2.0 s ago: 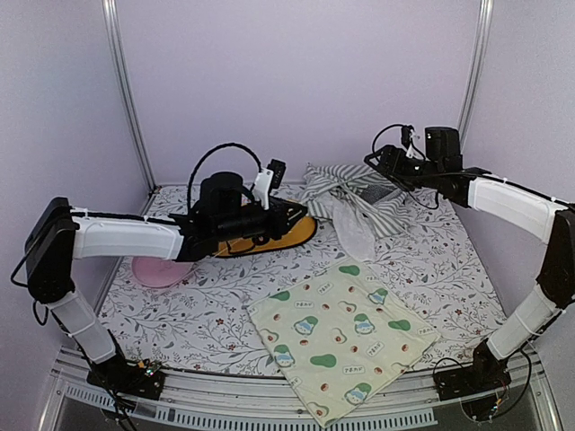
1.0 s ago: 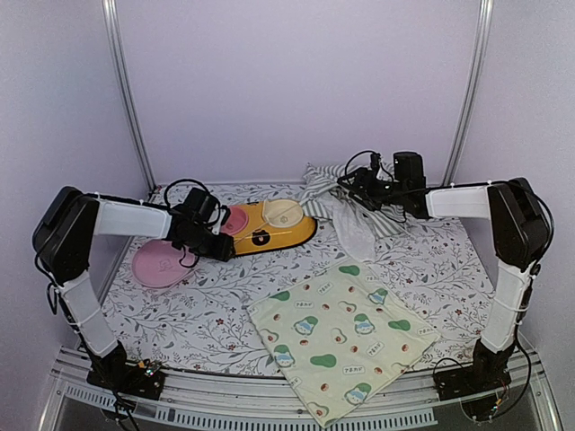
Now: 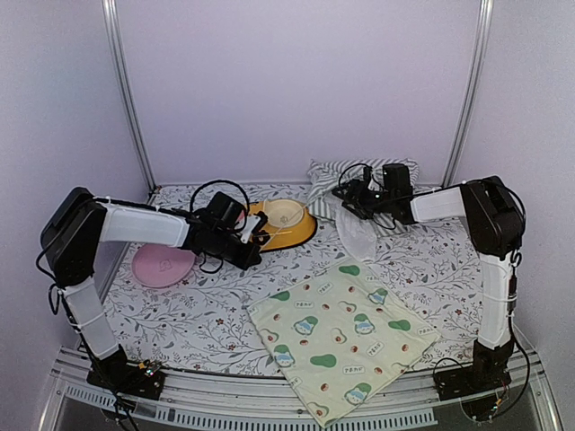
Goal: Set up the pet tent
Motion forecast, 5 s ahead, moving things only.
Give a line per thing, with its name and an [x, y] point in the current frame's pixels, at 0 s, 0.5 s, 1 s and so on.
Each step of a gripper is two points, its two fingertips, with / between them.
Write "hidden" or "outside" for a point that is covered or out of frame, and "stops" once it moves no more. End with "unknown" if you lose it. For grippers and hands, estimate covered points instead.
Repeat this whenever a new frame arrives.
striped fabric pet tent with white poles: [361, 198] [365, 197] [367, 196] [369, 195] [370, 193] [372, 193] [372, 193] [366, 193] [331, 193] [329, 196] [338, 190]
robot's left gripper: [260, 261]/[260, 262] [277, 262]/[277, 262] [281, 263]/[282, 263] [287, 256]/[287, 256] [291, 243]/[292, 243] [297, 244]/[298, 244] [298, 244]/[299, 244] [300, 239]/[300, 239] [291, 249]/[291, 249] [295, 260]/[296, 260] [308, 239]/[309, 239]
robot's right gripper: [333, 192]/[343, 204] [323, 193]/[334, 203] [333, 201]/[346, 205] [329, 198]/[339, 196] [313, 221]/[313, 220] [318, 237]/[329, 231] [323, 200]/[347, 191] [331, 191]/[332, 191] [289, 251]/[290, 250] [294, 267]/[294, 266] [309, 246]/[314, 242]

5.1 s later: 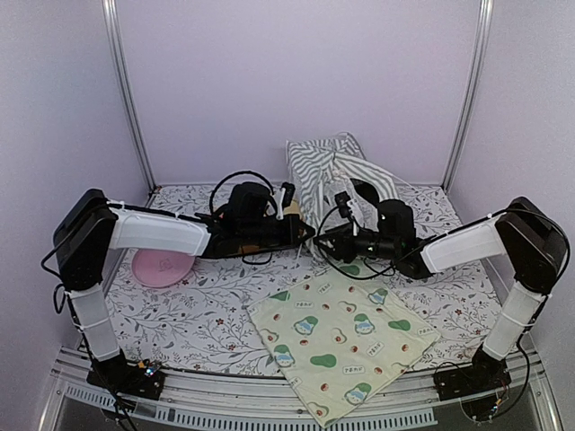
robot's left gripper: [312, 232]/[312, 232] [320, 216]/[320, 216] [329, 215]/[330, 215] [333, 211]/[334, 211] [337, 212]/[337, 212] [331, 218]/[338, 218] [303, 212]/[316, 214] [287, 215]/[297, 218] [299, 213]/[307, 217] [304, 203]/[313, 208] [294, 211]/[306, 218]
robot's right gripper: [313, 242]/[319, 237] [327, 228]/[337, 221] [321, 267]/[328, 265] [315, 270]/[319, 271] [309, 289]/[311, 289] [311, 292]/[311, 292] [310, 278]/[310, 278] [308, 272]/[308, 272] [309, 268]/[309, 268] stops

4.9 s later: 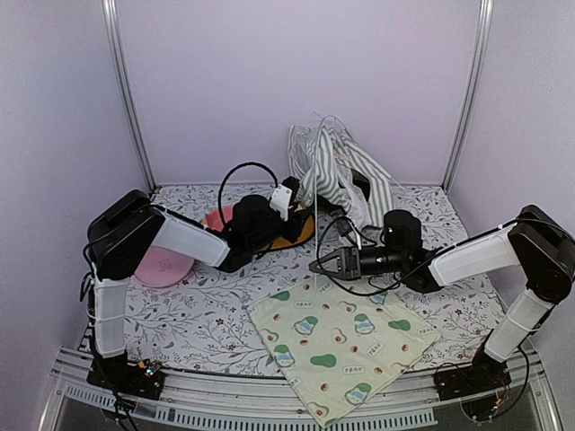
striped fabric pet tent with white poles: [340, 181] [340, 181] [340, 181] [338, 180] [331, 174] [330, 171] stops
robot's left gripper: [298, 205]/[310, 211] [294, 209]/[307, 217] [300, 199]/[312, 206] [306, 204]/[307, 205] [298, 241]/[299, 241] [290, 249]/[290, 249] [289, 245]/[290, 245] stops
robot's right gripper: [312, 266]/[312, 266] [312, 266]/[312, 266] [311, 265]/[312, 265] [312, 264]/[312, 264] [303, 229]/[303, 230] [293, 214]/[293, 214] [289, 199]/[289, 200] [290, 196]/[290, 196] [291, 194]/[291, 194] stops

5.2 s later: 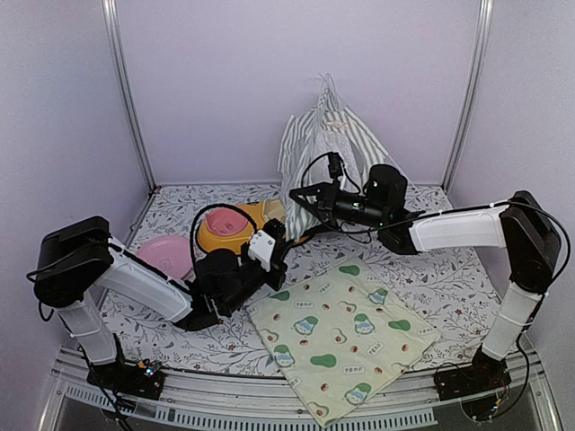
striped fabric pet tent with white poles: [334, 169] [334, 169] [334, 169] [334, 169] [334, 171] [332, 173] [332, 175] [318, 193] [305, 206] [293, 215] [292, 215]
robot's left gripper: [292, 243]/[292, 244] [292, 243]/[292, 244] [292, 244]/[292, 244] [292, 244]/[292, 244] [292, 251]/[293, 252] [295, 255]/[296, 255] [298, 255]/[299, 255] [284, 242]/[301, 255] [247, 200]/[271, 205] [199, 185]/[217, 179] [220, 196]/[235, 191]
robot's right gripper: [294, 192]/[294, 192] [298, 194]/[298, 194] [299, 195]/[299, 195] [297, 194]/[297, 195] [296, 204]/[296, 204] [294, 212]/[295, 212] [298, 219]/[299, 219] [298, 220]/[301, 221] [300, 234]/[319, 232] [337, 211]/[356, 208] [355, 223]/[376, 217]

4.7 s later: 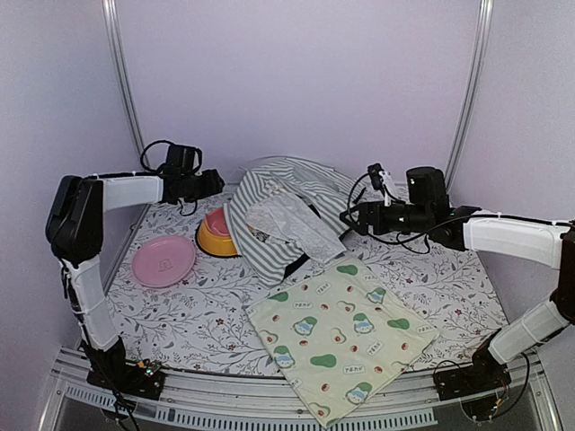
striped fabric pet tent with white poles: [292, 215] [292, 215] [294, 215] [298, 214] [292, 197] [282, 180] [279, 182] [277, 185] stops
robot's left gripper: [207, 190]/[224, 184] [223, 192]/[237, 188] [232, 188]/[239, 186] [240, 182]/[240, 182] [239, 152]/[239, 152] [227, 122]/[227, 122] [223, 125]/[224, 125] [225, 129]/[226, 129] [224, 133]/[225, 133] stops
robot's right gripper: [341, 216]/[361, 213] [360, 226]/[382, 219] [370, 249]/[387, 244] [374, 245]/[374, 245] [373, 221]/[373, 221] [363, 220]/[364, 220] [358, 230]/[358, 229] stops

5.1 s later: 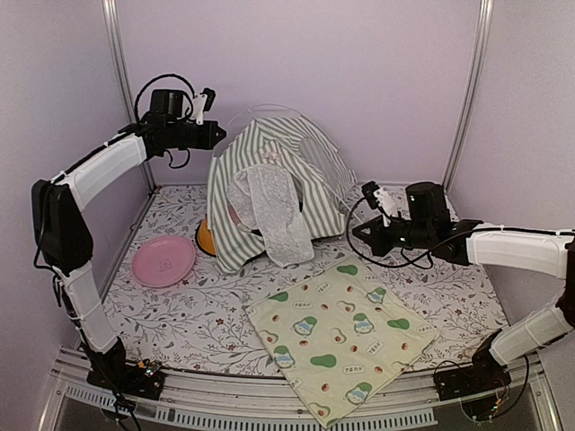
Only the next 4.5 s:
striped fabric pet tent with white poles: [278, 189] [278, 189] [279, 205] [274, 211] [269, 216] [266, 220] [263, 224] stops
robot's left gripper: [223, 135]/[224, 135] [224, 135]/[224, 135] [229, 151]/[229, 151] [226, 154]/[227, 154] [222, 154]/[222, 154] [212, 157]/[212, 157] [194, 159]/[195, 159] [190, 161]/[191, 161] stops
robot's right gripper: [354, 231]/[354, 231] [353, 236]/[353, 236] [335, 221]/[353, 207] [271, 167]/[288, 150] [252, 162]/[261, 151] [249, 160]/[249, 159] [258, 171]/[258, 171] [260, 176]/[260, 175] [259, 173]/[259, 173] [256, 172]/[257, 172]

